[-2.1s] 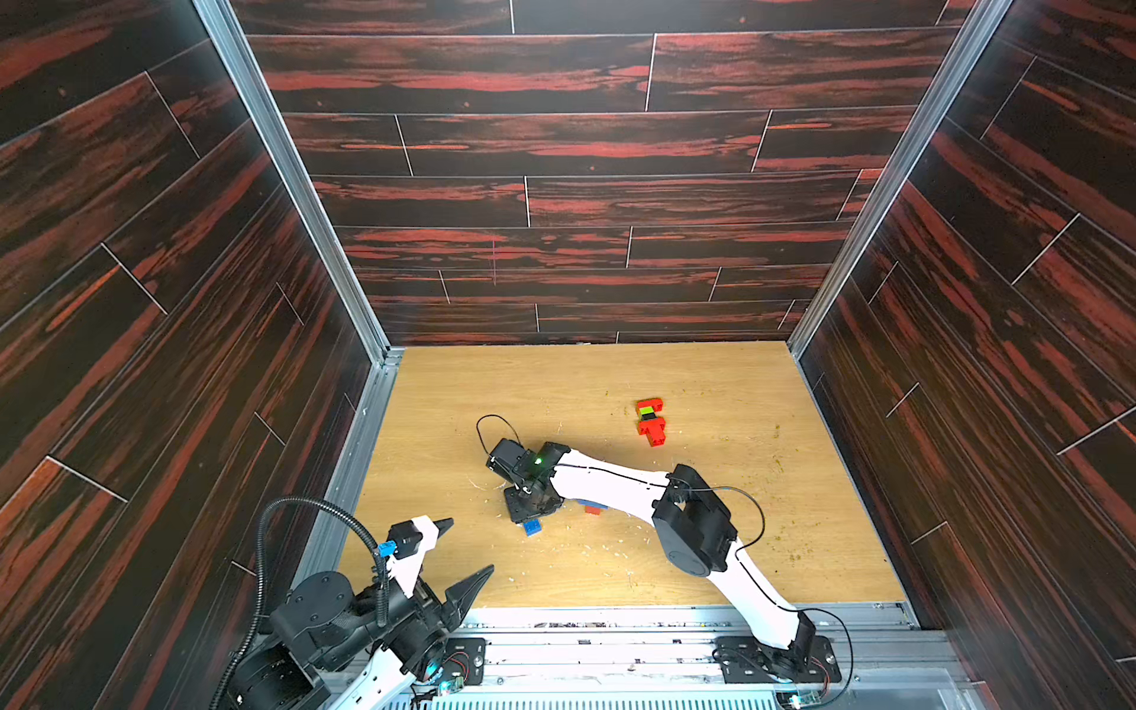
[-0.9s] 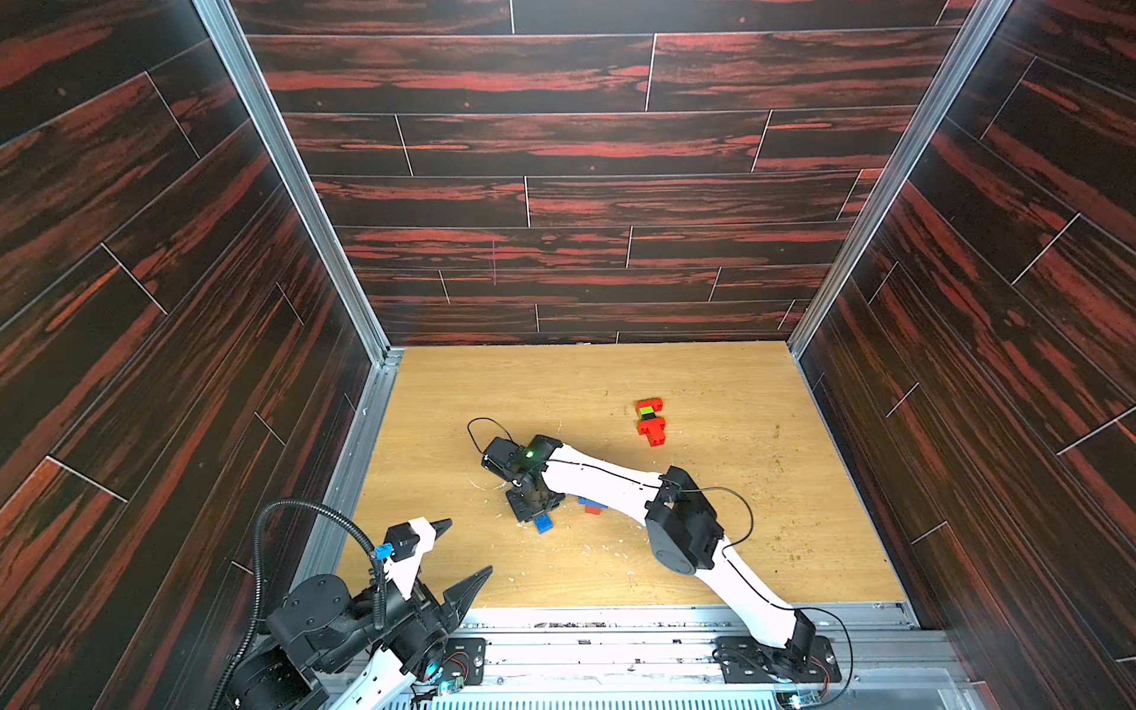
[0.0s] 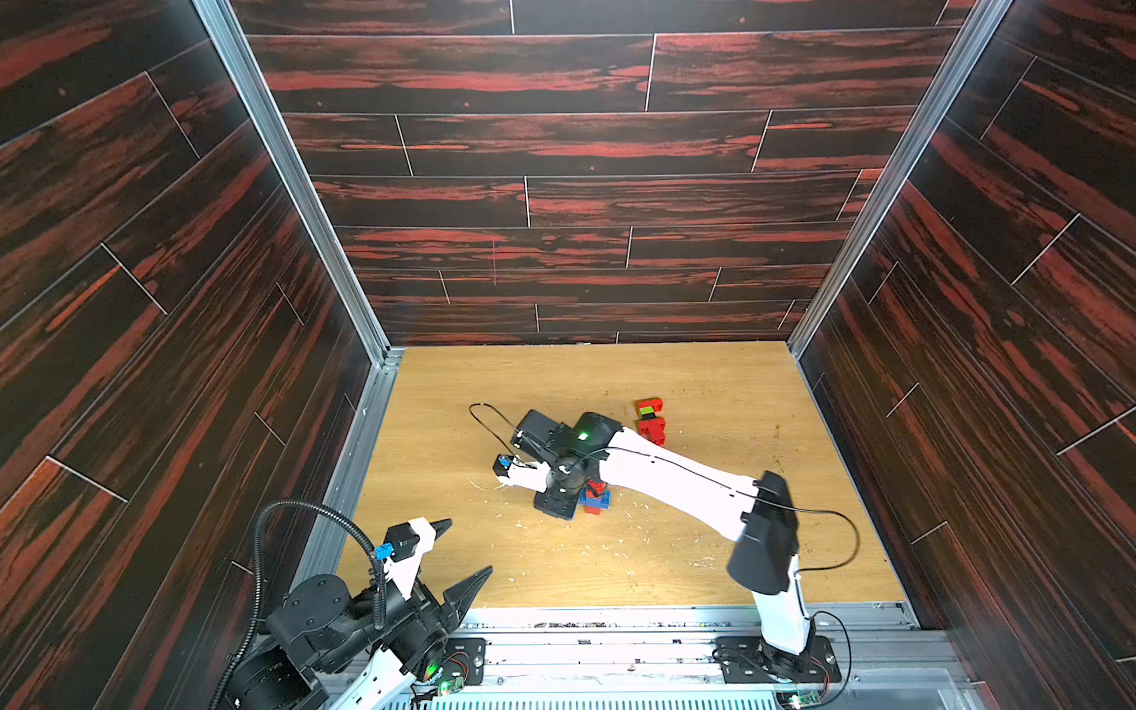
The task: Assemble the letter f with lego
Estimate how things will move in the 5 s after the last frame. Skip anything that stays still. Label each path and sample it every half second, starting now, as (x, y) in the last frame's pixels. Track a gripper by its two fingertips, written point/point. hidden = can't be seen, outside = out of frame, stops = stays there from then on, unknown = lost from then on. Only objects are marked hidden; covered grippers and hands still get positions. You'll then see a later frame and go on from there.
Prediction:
robot's right gripper: (547, 511)/(552, 495) (584, 487)/(587, 471) (597, 482)/(599, 467) (595, 488)/(597, 474) stops

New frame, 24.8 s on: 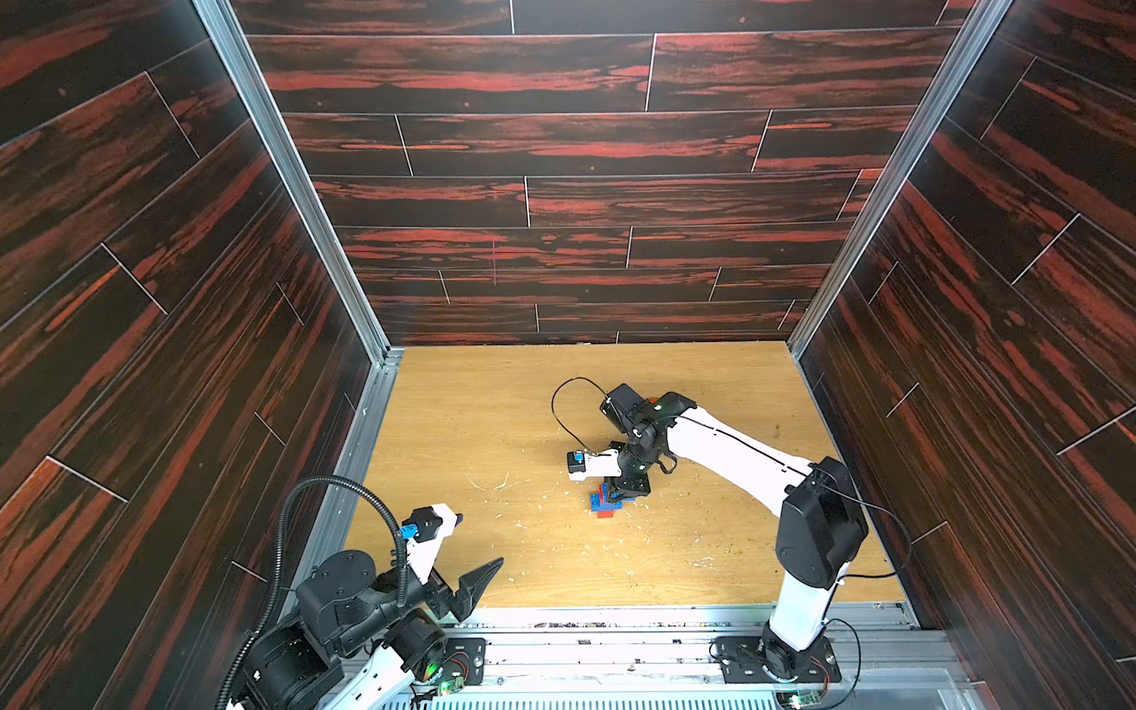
blue lego brick: (612, 493) (612, 488) (611, 488) (611, 489) (611, 490) (611, 490) (598, 490) (600, 493) (604, 496) (598, 490) (596, 465)
red and blue lego assembly: (605, 502) (605, 502) (605, 502) (606, 503) (607, 504) (607, 504) (602, 504) (603, 506) (606, 510) (597, 503) (593, 479)
robot's left gripper: (463, 518)/(502, 561) (463, 518)/(502, 561) (463, 518)/(502, 561) (463, 518)/(502, 561) (463, 518)/(502, 561) (463, 518)/(502, 561) (463, 518)/(502, 561) (468, 516)/(507, 558) (468, 516)/(507, 558) (471, 514)/(511, 554) (484, 469)/(526, 508)
robot's right gripper: (610, 500)/(608, 486) (609, 496)/(607, 482) (607, 497)/(605, 482) (607, 496)/(606, 482) (608, 498)/(607, 484) (607, 500)/(606, 485) (595, 503)/(594, 489) (597, 503)/(596, 489) (603, 507)/(602, 493) (590, 497)/(588, 482) (590, 478)/(588, 462)

